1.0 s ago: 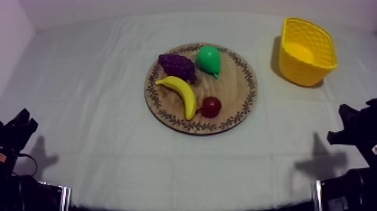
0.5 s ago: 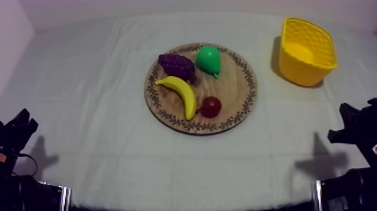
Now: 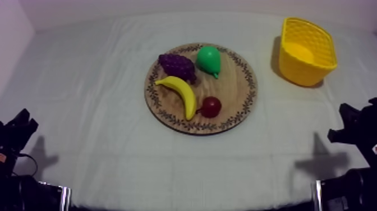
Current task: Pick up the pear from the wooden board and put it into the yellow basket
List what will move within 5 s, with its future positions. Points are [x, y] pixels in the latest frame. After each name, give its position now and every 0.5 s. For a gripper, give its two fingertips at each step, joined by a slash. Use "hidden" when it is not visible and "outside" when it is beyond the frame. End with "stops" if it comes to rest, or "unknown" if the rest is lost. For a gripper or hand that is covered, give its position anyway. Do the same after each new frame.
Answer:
green toy pear: [209, 61] [208, 61] [207, 61] [207, 61] [207, 61] [207, 61] [207, 61] [208, 61] [214, 62] [258, 33] [309, 33]
robot's right gripper: [343, 108]/[344, 107] [345, 91]/[346, 91] [325, 15]/[325, 15] outside [218, 31]/[219, 31] [204, 49]/[234, 34] [202, 49]/[232, 35] [195, 61]/[223, 47] [202, 63]/[222, 53] [240, 36]/[262, 27] [303, 25]/[326, 21]

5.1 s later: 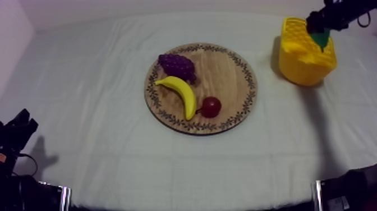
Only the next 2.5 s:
green toy pear: [319, 35] [312, 46] [303, 52] [308, 55] stops
robot's right gripper: [306, 32]/[328, 29] [297, 50]/[321, 48] [316, 47]/[322, 47] [347, 60]/[348, 60] [337, 116]/[337, 116] [342, 107]/[342, 107]

